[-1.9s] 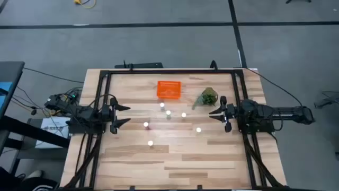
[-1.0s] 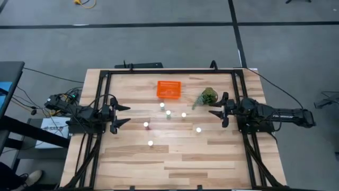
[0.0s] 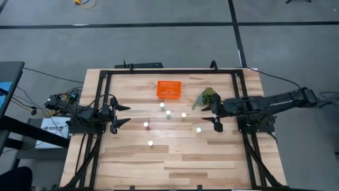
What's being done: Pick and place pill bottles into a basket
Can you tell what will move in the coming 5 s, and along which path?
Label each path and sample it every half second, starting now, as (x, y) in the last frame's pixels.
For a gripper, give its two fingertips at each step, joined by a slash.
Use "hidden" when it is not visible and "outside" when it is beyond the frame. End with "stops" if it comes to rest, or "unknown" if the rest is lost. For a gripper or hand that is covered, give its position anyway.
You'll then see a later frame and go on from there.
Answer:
robot's right gripper: (202, 119)/(201, 111) (203, 116)/(203, 109) (205, 123)/(206, 117) (201, 135)/(201, 129) (198, 133)/(199, 126) (198, 133)/(199, 126) (196, 136)/(196, 129) (197, 134)/(197, 128) (197, 133)/(197, 129) (188, 121)/(187, 118) (179, 92)/(179, 88)

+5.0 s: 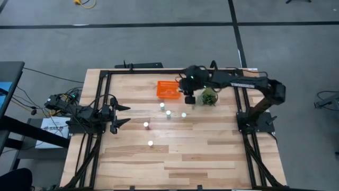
robot's right gripper: (179, 92)/(179, 88) (174, 90)/(174, 87) (176, 88)/(176, 85) (176, 88)/(176, 85) (176, 88)/(176, 85) (176, 88)/(176, 85) (176, 89)/(176, 83) (173, 90)/(171, 83) (185, 121)/(183, 113) (181, 123)/(180, 115) (185, 119)/(185, 112)

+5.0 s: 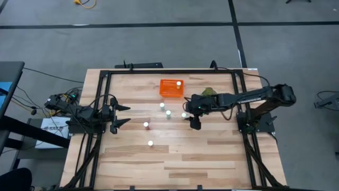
white-capped pill bottle: (184, 116) (184, 116) (184, 116) (184, 116) (183, 116) (181, 101) (180, 88) (181, 90) (180, 90) (180, 91) hidden
robot's right gripper: (185, 119)/(185, 112) (185, 117)/(185, 109) (185, 118)/(185, 111) (182, 121)/(182, 114) (182, 118)/(181, 115) (175, 101)/(175, 97) (178, 88)/(178, 85) (179, 91)/(179, 87) stops

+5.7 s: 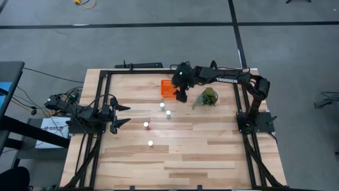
white-capped pill bottle: (168, 115) (168, 115) (168, 115) (167, 114) (167, 114) (167, 114) (167, 114) (167, 114) (167, 113) (169, 98) (171, 84)
robot's right gripper: (173, 94)/(174, 88) (170, 113)/(169, 106) (170, 119)/(169, 113) (168, 118)/(167, 112) (165, 117)/(164, 111) (165, 116)/(164, 108) (166, 116)/(165, 109) (166, 118)/(164, 111) (165, 116)/(165, 113) (166, 100)/(166, 96) (172, 82)/(172, 79)

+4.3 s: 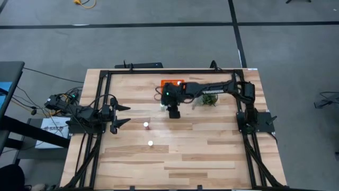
white-capped pill bottle: (167, 108) (171, 83) (172, 84) stops
robot's right gripper: (167, 110)/(166, 106) (170, 86)/(170, 82) (170, 86)/(171, 83) (172, 88)/(173, 84) (171, 87)/(172, 83) (163, 81)/(164, 75) (156, 95)/(154, 89) (165, 107)/(163, 103) (181, 113)/(178, 109) (191, 115)/(188, 110) (201, 118)/(199, 113)

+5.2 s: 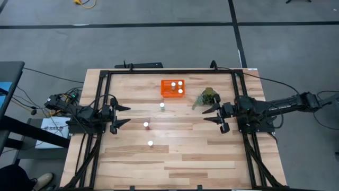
robot's left gripper: (131, 109)/(131, 119) (131, 109)/(131, 119) (131, 109)/(131, 119) (131, 109)/(131, 119) (131, 109)/(131, 119) (131, 109)/(131, 119) (131, 110)/(131, 120) (141, 104)/(144, 114) (159, 101)/(162, 109) stops
robot's right gripper: (204, 119)/(202, 114) (212, 117)/(210, 112) stops

